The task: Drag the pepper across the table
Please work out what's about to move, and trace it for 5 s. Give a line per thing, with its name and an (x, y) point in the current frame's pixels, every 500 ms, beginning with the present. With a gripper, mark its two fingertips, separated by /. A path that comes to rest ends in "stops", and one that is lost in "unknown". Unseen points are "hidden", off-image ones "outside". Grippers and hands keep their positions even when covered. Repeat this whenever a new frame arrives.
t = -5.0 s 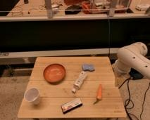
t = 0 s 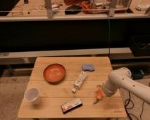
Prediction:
robot's right gripper: (105, 105)/(97, 89) (104, 106)/(96, 90) (103, 106)/(95, 90) (102, 105)/(94, 89) (101, 104)/(94, 89) (101, 104)/(94, 89) (101, 104)/(94, 88) stops

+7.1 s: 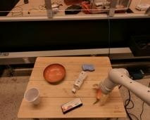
orange pepper: (99, 94) (99, 94) (99, 94) (96, 91) (94, 88) (92, 86) (91, 86) (90, 85) (89, 85) (87, 85) (86, 85)
robot's right gripper: (100, 103)/(93, 88) (104, 102)/(92, 90) (101, 99)/(94, 94) (97, 96)/(96, 96) (94, 92)/(93, 91) (92, 90)/(91, 89) (91, 89)/(90, 89) (90, 89)/(89, 88) (88, 88)/(88, 88) (86, 88)/(86, 87) (85, 88)/(84, 87)

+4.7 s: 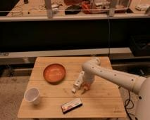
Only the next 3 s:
orange pepper: (86, 85) (86, 85) (85, 85) (84, 84) (82, 83) (81, 82) (81, 82)
white tube: (79, 81) (79, 81) (79, 81) (77, 80) (75, 80) (74, 79) (74, 79)
robot's right gripper: (86, 88)/(85, 87) (85, 88)/(84, 87) (84, 87)/(83, 87) (83, 87)/(82, 87) (81, 86)/(81, 85) (80, 85)/(79, 85) (79, 85)/(78, 85)

